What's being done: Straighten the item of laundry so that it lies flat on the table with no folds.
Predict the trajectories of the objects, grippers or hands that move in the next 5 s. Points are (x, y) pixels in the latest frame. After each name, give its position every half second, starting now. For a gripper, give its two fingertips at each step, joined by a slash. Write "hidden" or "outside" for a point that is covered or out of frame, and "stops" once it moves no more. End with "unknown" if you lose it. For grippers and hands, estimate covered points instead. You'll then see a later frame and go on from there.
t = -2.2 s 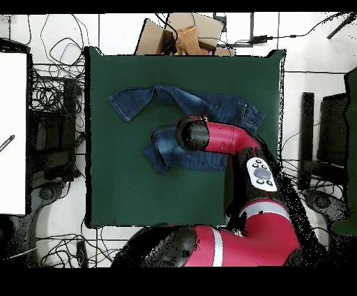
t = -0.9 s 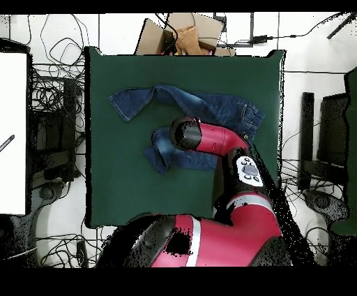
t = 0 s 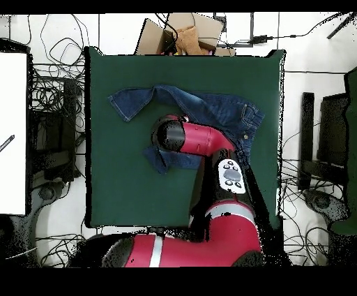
gripper: (176, 119)/(176, 119) (175, 124)/(175, 124) (175, 131)/(175, 131) (166, 140)/(166, 140) (163, 145)/(163, 145) (164, 144)/(164, 144) (161, 141)/(161, 141) (158, 145)/(158, 145) (160, 149)/(160, 149) (157, 151)/(157, 151) (147, 151)/(147, 151)

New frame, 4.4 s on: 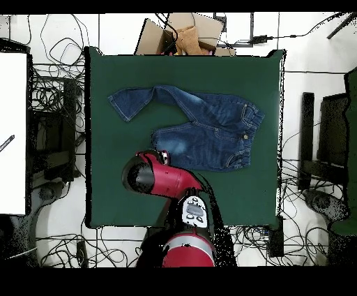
gripper: (158, 151)/(158, 151) (148, 151)/(148, 151) (149, 151)/(149, 151) (157, 151)/(157, 151) (157, 151)/(157, 151) (151, 155)/(151, 155) (153, 157)/(153, 157) (157, 160)/(157, 160) (156, 160)/(156, 160) (156, 160)/(156, 160) (150, 159)/(150, 159)

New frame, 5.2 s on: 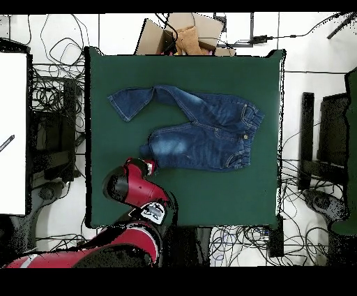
gripper: (148, 159)/(148, 159) (141, 159)/(141, 159) (133, 161)/(133, 161) (124, 165)/(124, 165) (123, 166)/(123, 166) (124, 161)/(124, 161) (131, 154)/(131, 154) (151, 157)/(151, 157) (154, 165)/(154, 165) (154, 168)/(154, 168) (153, 168)/(153, 168)

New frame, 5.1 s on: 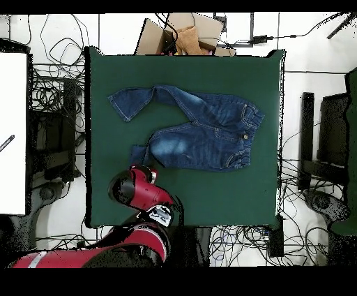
gripper: (152, 168)/(152, 168) (145, 166)/(145, 166) (148, 163)/(148, 163) (150, 160)/(150, 160) (148, 156)/(148, 156) (146, 150)/(146, 150) (147, 150)/(147, 150) (146, 150)/(146, 150) (129, 152)/(129, 152) (120, 155)/(120, 155) (156, 148)/(156, 148)

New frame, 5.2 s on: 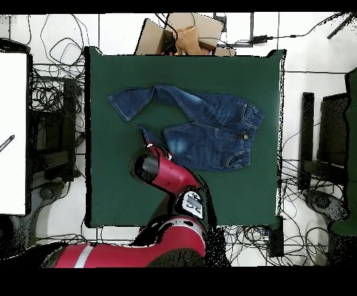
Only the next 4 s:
gripper: (161, 149)/(161, 149) (159, 150)/(159, 150) (140, 154)/(140, 154) (128, 155)/(128, 155) (138, 151)/(138, 151) (146, 146)/(146, 146) (141, 145)/(141, 145) (139, 146)/(139, 146) (147, 148)/(147, 148)

